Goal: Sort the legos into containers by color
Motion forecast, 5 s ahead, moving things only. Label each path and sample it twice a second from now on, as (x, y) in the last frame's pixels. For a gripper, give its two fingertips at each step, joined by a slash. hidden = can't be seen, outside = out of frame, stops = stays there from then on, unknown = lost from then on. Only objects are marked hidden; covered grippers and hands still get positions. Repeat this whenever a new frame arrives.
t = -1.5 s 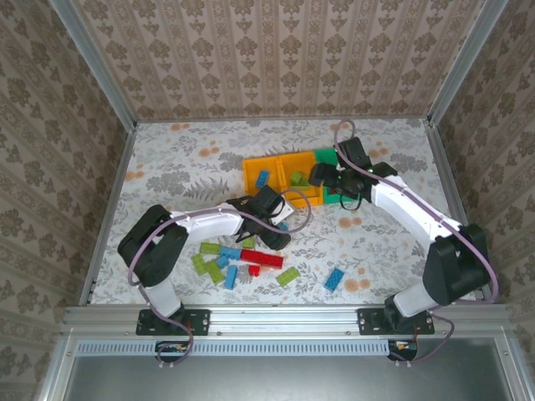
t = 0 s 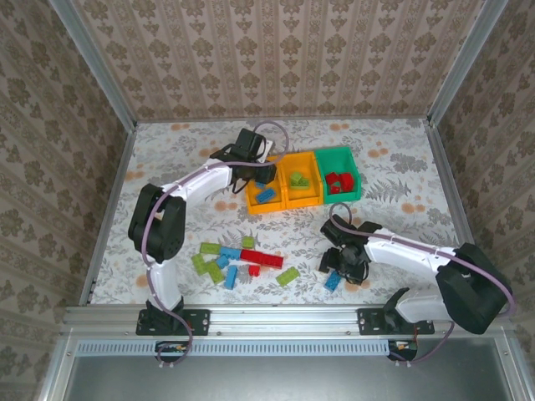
blue brick: (334, 279) (312, 246) (290, 212) (267, 179) (263, 177) stops
small green brick: (248, 242) hidden hidden hidden hidden hidden hidden (303, 183) (308, 189) stops
robot's left gripper: (263, 171)/(271, 173) (241, 171)/(268, 177) (224, 195)/(251, 204) (231, 225)/(256, 234) (242, 237)/(258, 242) (251, 237)/(258, 239) (290, 170)/(297, 173) (300, 170)/(308, 172) (290, 163)/(313, 170) (275, 157)/(299, 164) (260, 161)/(285, 167)
robot's right gripper: (326, 272)/(347, 280) (321, 256)/(330, 259) (271, 188)/(279, 190) (264, 171)/(274, 172) (261, 172)/(281, 175) (286, 173)/(310, 177) (321, 226)/(345, 234) (312, 243)/(329, 263) (288, 251)/(302, 271) (283, 264)/(296, 280) (285, 276)/(295, 287)

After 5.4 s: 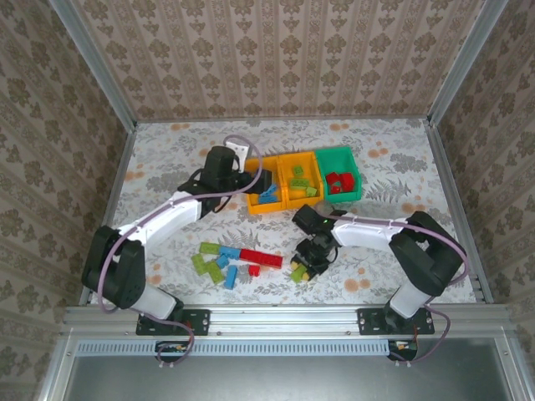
green brick: (300, 272) hidden (300, 187) (300, 189) (299, 190) (298, 190) (298, 190) (302, 191) (305, 192) stops
green brick: (210, 248) (210, 248) (210, 248) (210, 248) (210, 248) (210, 248) (211, 246) (216, 241) (219, 236) stops
green brick: (200, 264) (200, 264) (200, 264) (200, 264) (200, 264) (201, 265) (206, 261) (205, 245) (196, 231) (188, 231) (188, 231)
robot's left gripper: (241, 169)/(267, 175) (213, 196)/(240, 195) (197, 231)/(225, 222) (193, 246)/(218, 232) (194, 253)/(217, 233) (199, 258)/(216, 233) (207, 253)/(221, 229) (209, 241)/(223, 217) (197, 226)/(212, 203) (186, 226)/(206, 205) (179, 237)/(201, 220)
robot's right gripper: (297, 270)/(304, 276) (309, 207)/(317, 210) (300, 180)/(308, 180) (298, 182)/(310, 181) (293, 178)/(313, 177) (293, 178)/(316, 179) (294, 176)/(317, 179) (297, 175)/(320, 179) stops

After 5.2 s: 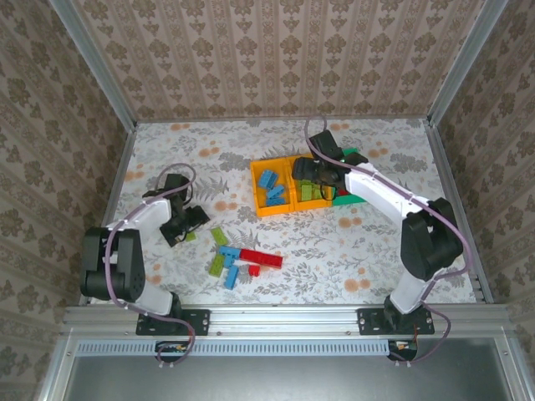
green brick: (188, 231) (188, 232) (197, 220) hidden hidden (303, 175) stops
red brick: (273, 261) (273, 261) (273, 261) (273, 261) (273, 261) (273, 261) (273, 261) (272, 260) (277, 251) (306, 209) (338, 180)
robot's left gripper: (179, 239)/(201, 224) (181, 240)/(195, 232) (194, 222)/(201, 219) (270, 151)/(277, 149) (295, 159)/(303, 158) (289, 165)/(309, 161) (259, 162)/(281, 156) (235, 167)/(256, 158) (230, 170)/(252, 161) (226, 172)/(249, 164) (235, 203)/(263, 208)
robot's right gripper: (299, 171)/(323, 176) (315, 167)/(340, 173) (334, 175)/(360, 182) (341, 198)/(366, 204) (343, 201)/(369, 208) (328, 210)/(354, 211) (283, 248)/(299, 228) (271, 268)/(280, 244) (272, 267)/(277, 253) (293, 229)/(299, 222) (337, 172)/(345, 171)

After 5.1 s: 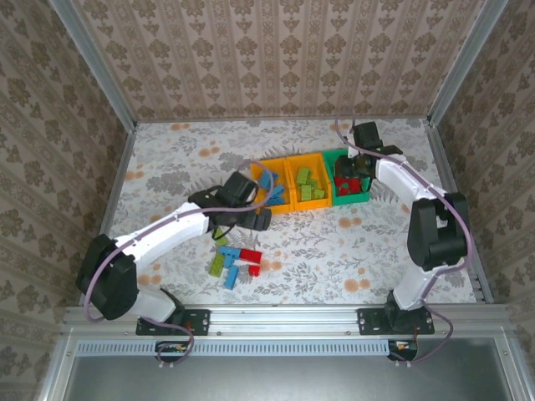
small red brick: (254, 270) (254, 270) (254, 270) (255, 269) (257, 267) hidden hidden (342, 176) stops
robot's left gripper: (235, 211)/(263, 218) (237, 246)/(263, 254) (244, 262)/(267, 268) (245, 267)/(262, 271) (256, 259)/(266, 262) (306, 192)/(315, 194) (340, 172)/(348, 173) (337, 166)/(352, 166) (293, 152)/(316, 149) (218, 172)/(239, 159) (192, 202)/(213, 186)
robot's right gripper: (339, 170)/(347, 170) (343, 173)/(354, 173) (339, 172)/(359, 172) (340, 169)/(362, 171) (344, 171)/(367, 173) (359, 190)/(384, 194) (360, 205)/(384, 211) (355, 208)/(378, 214) (303, 233)/(322, 220) (261, 254)/(269, 231) (252, 260)/(255, 239)

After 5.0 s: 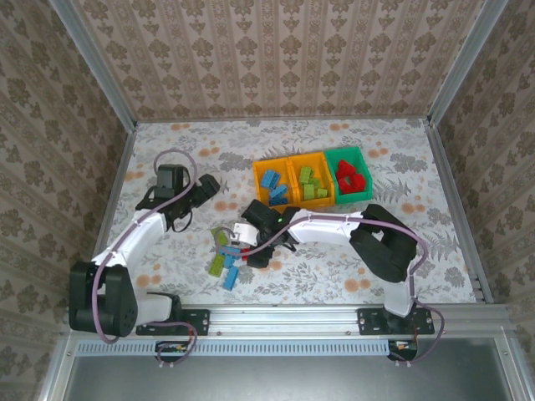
green brick: (219, 236) (219, 236) (219, 236) (219, 236) (219, 236) (219, 236) (219, 236) (221, 233) (232, 218) (285, 166) (317, 175)
red brick: (252, 253) (251, 250) (306, 190) (336, 177) (350, 178) stops
robot's left gripper: (191, 202)/(213, 186) (186, 205)/(207, 188) (183, 212)/(206, 196) (186, 225)/(214, 214) (185, 233)/(213, 225) (202, 236)/(229, 226) (209, 238)/(230, 230) (211, 238)/(222, 234) (223, 217)/(233, 214) (282, 160)/(291, 159) (307, 164)/(319, 162)
robot's right gripper: (251, 260)/(255, 239) (254, 256)/(255, 248) (293, 203)/(299, 197) (345, 171)/(353, 170) (343, 173)/(359, 171) (343, 171)/(366, 170) (352, 169)/(379, 170) (364, 173)/(390, 178) (365, 189)/(391, 195) (352, 202)/(377, 206) (341, 215)/(366, 216)

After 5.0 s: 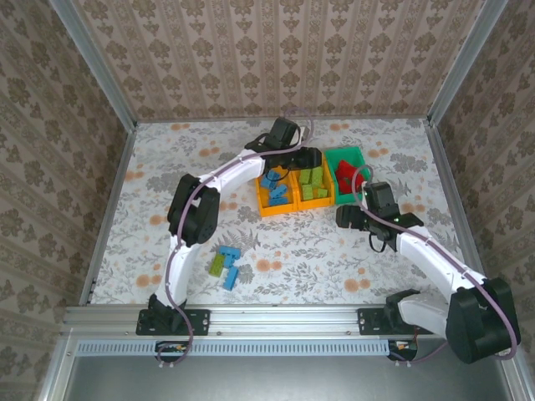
blue brick: (230, 278) (230, 278) (230, 278) hidden (233, 278) (252, 264) (275, 222) (276, 199) (277, 186) stops
robot's left gripper: (307, 164)/(319, 162) (283, 163)/(308, 162) (223, 169)/(250, 163) (197, 184)/(225, 175) (194, 191)/(221, 183) (191, 196)/(218, 187) (194, 211)/(222, 204) (205, 236)/(233, 232) (205, 240)/(234, 238) (209, 242)/(238, 242) (214, 247)/(243, 250)
robot's right gripper: (341, 215)/(366, 216) (284, 244)/(304, 230) (240, 262)/(263, 251) (226, 282)/(250, 271) (223, 281)/(245, 272) (248, 273)/(255, 270) (272, 211)/(279, 211) (273, 178)/(280, 177) (271, 178)/(285, 176) (269, 176)/(292, 174) (271, 177)/(295, 176)

